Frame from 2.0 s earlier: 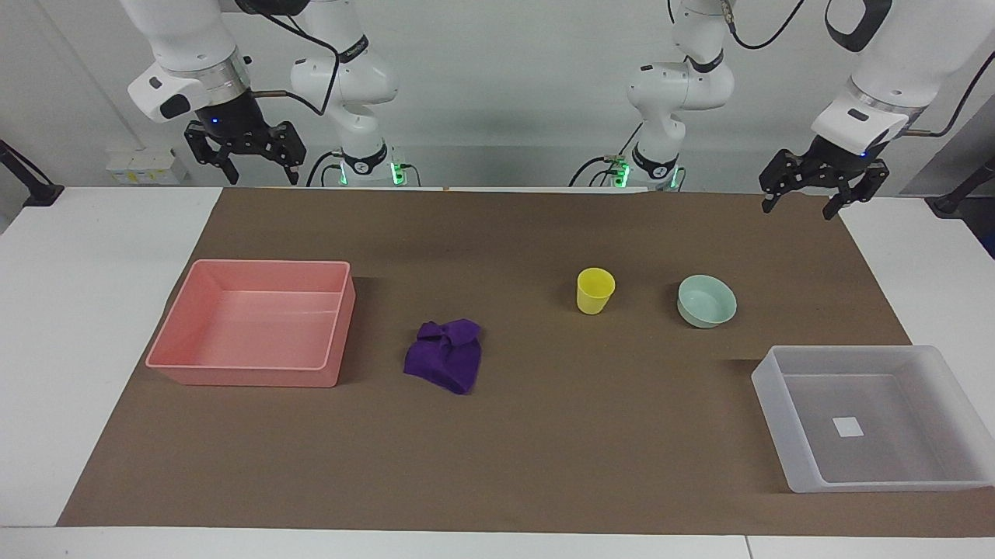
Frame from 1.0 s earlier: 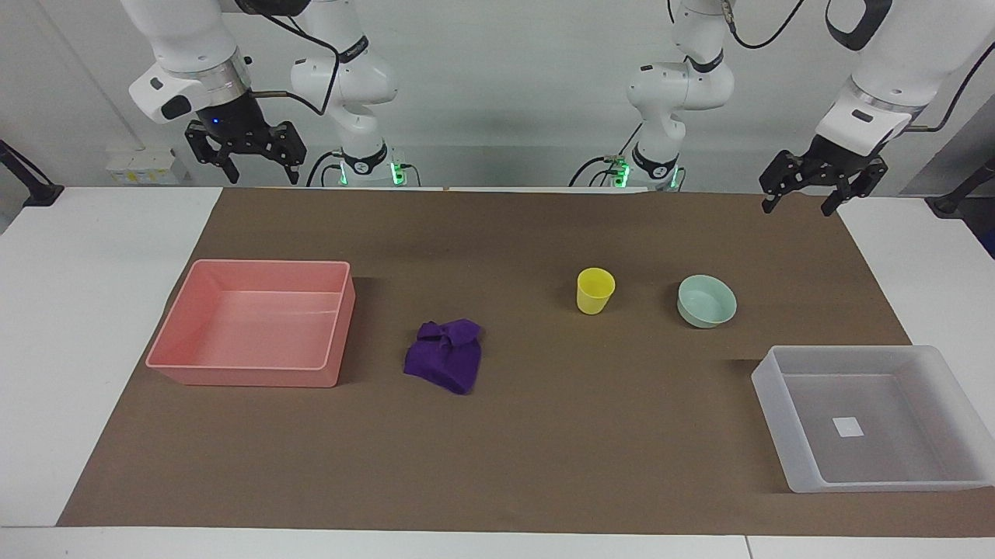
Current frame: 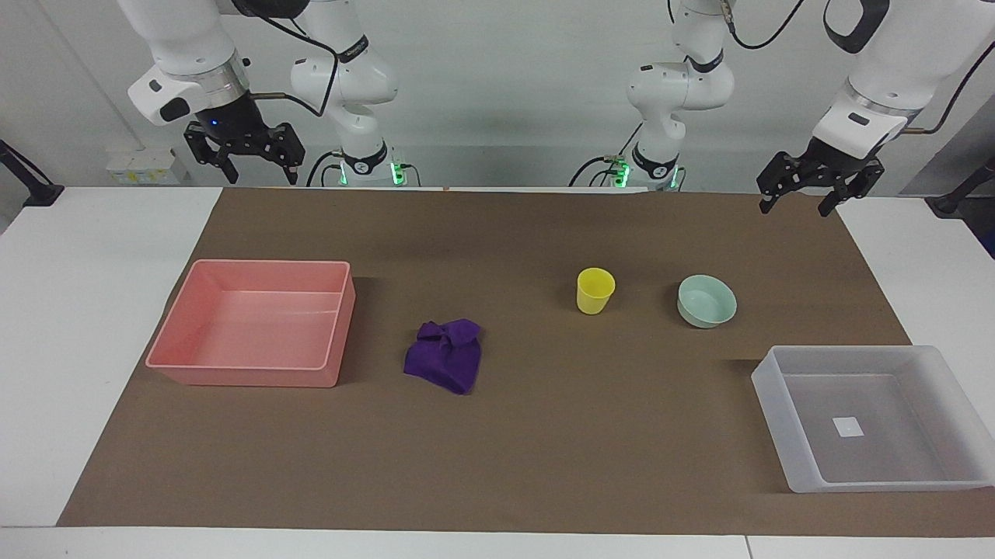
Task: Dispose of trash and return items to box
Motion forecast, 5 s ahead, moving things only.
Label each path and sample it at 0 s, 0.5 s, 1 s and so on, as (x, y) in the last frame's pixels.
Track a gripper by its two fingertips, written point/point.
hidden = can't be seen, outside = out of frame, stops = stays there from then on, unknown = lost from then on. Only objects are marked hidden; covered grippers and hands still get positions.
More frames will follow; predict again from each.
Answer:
purple cloth: (445, 356) (445, 356) (445, 356) (445, 356) (445, 356) (445, 357) (443, 355) (418, 342) (348, 312) (269, 311) (270, 329)
robot's left gripper: (768, 209)/(822, 211) (771, 209)/(826, 211) (775, 210)/(830, 212) (786, 227)/(840, 227) (794, 253)/(847, 254) (782, 289)/(831, 290) (751, 308)/(796, 309) (728, 298)/(770, 300) (715, 301)/(755, 303) (705, 302)/(743, 304) (718, 306)/(724, 306)
robot's right gripper: (236, 179)/(292, 180) (237, 181)/(292, 182) (254, 202)/(310, 203) (324, 280)/(377, 280) (412, 340)/(459, 339) (424, 350)/(468, 350) (429, 345)/(453, 345) (420, 333)/(425, 333) (348, 293)/(353, 293) (262, 299)/(267, 299) (272, 317)/(276, 317)

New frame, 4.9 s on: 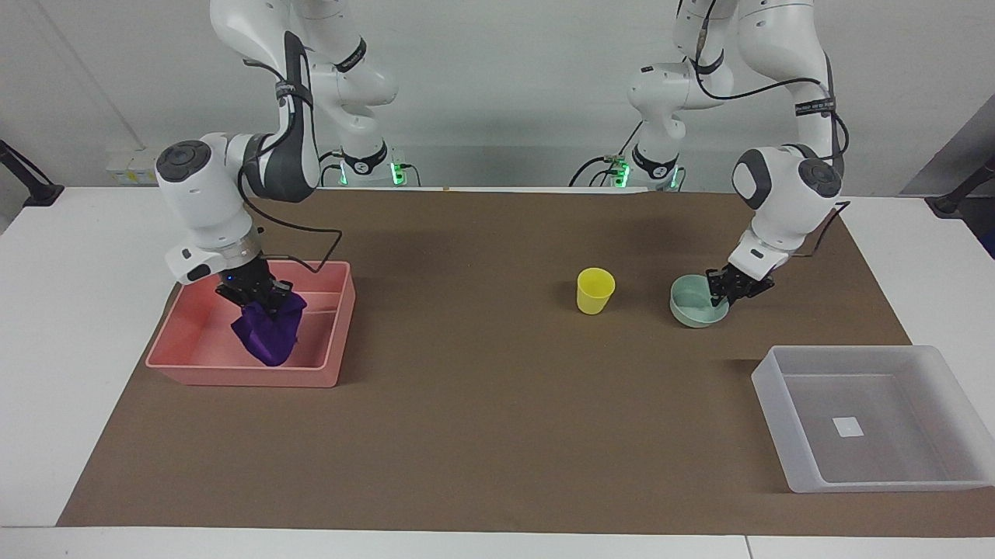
pale green bowl: (700, 301) (721, 304) (764, 319) (830, 354) (873, 399) (878, 424) (869, 425) (855, 421) stops
robot's left gripper: (715, 306)/(727, 306) (735, 308)/(736, 308) (796, 316)/(797, 316) (862, 344)/(863, 344) (916, 393)/(917, 393) (905, 416)/(906, 416) (890, 420)/(891, 419) (876, 411)/(877, 411) (876, 406)/(903, 398) (851, 358)/(896, 353) (743, 315)/(791, 320)
robot's right gripper: (268, 317)/(273, 318) (266, 318)/(281, 320) (237, 301)/(283, 305) (210, 246)/(263, 250) (191, 194)/(246, 199) (193, 192)/(248, 198) (204, 194)/(260, 198) (198, 198)/(254, 203) (207, 196)/(263, 200) stops

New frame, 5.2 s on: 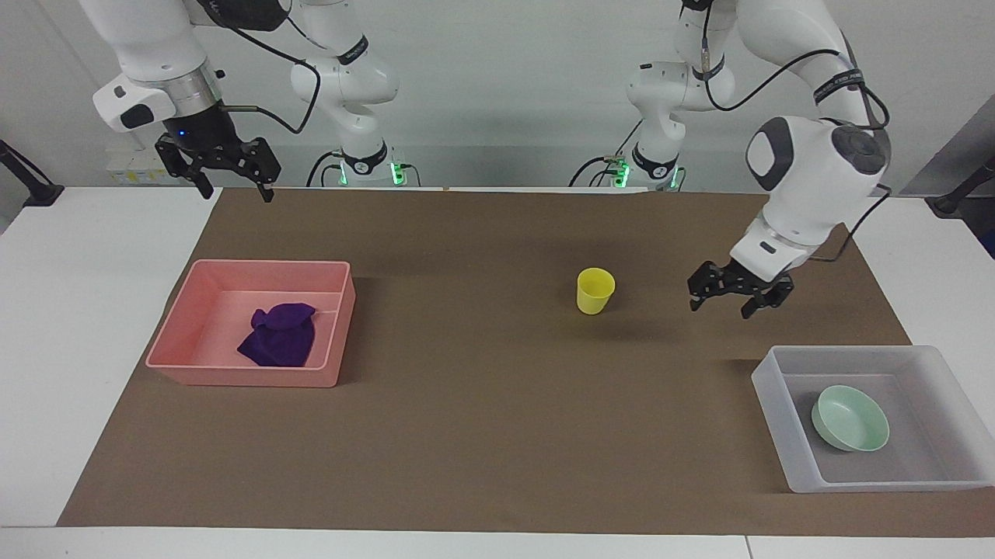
yellow cup: (594, 290) (594, 290) (594, 290) (595, 290) (624, 288) (744, 302) (831, 328) (866, 356) (862, 378) (854, 384) (855, 390)
robot's left gripper: (694, 308)/(741, 315) (607, 296)/(650, 306) (589, 285)/(628, 296) (605, 290)/(610, 292) (640, 290)/(642, 290) (763, 296)/(765, 296) (858, 323)/(860, 322) (891, 350)/(892, 350) (884, 374)/(885, 374) (870, 381)/(871, 380) (877, 388)/(878, 388)

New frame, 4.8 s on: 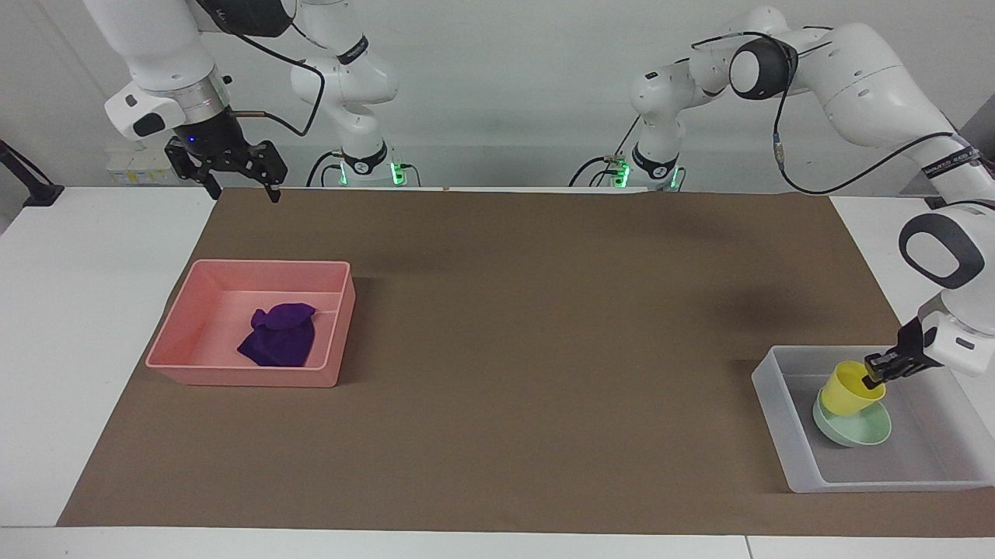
robot's left gripper: (872, 385)/(873, 385) (879, 389)/(880, 389) (881, 390)/(882, 390) (871, 390)/(878, 389) (863, 384)/(896, 381) (818, 342)/(870, 345) (752, 282)/(806, 288) (760, 235)/(817, 243) (757, 232)/(811, 239) (751, 226)/(804, 233) (751, 222)/(803, 228)

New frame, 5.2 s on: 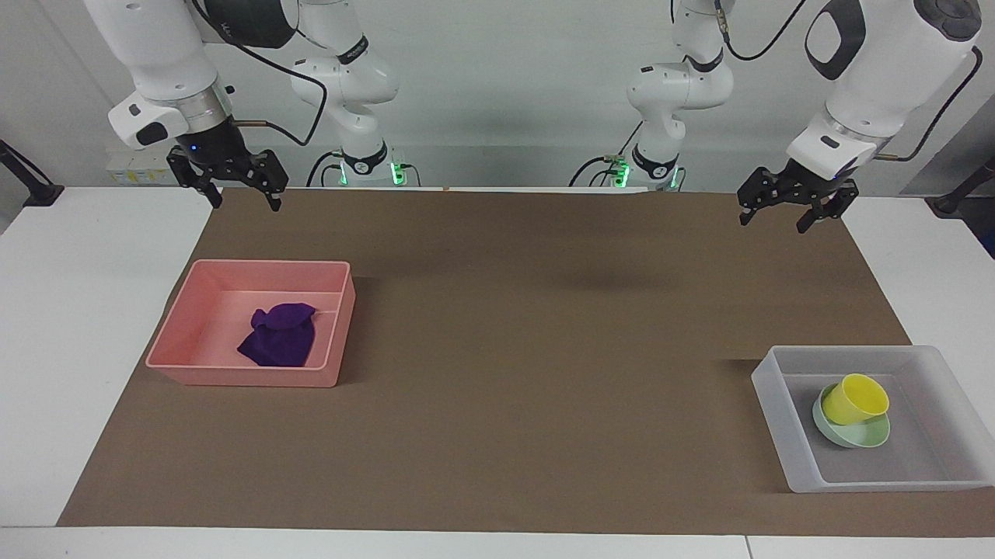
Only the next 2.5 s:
robot's left gripper: (747, 221)/(800, 228) (768, 224)/(822, 228) (769, 216)/(823, 221) (767, 204)/(822, 210) (769, 208)/(824, 213) (764, 216)/(817, 221)

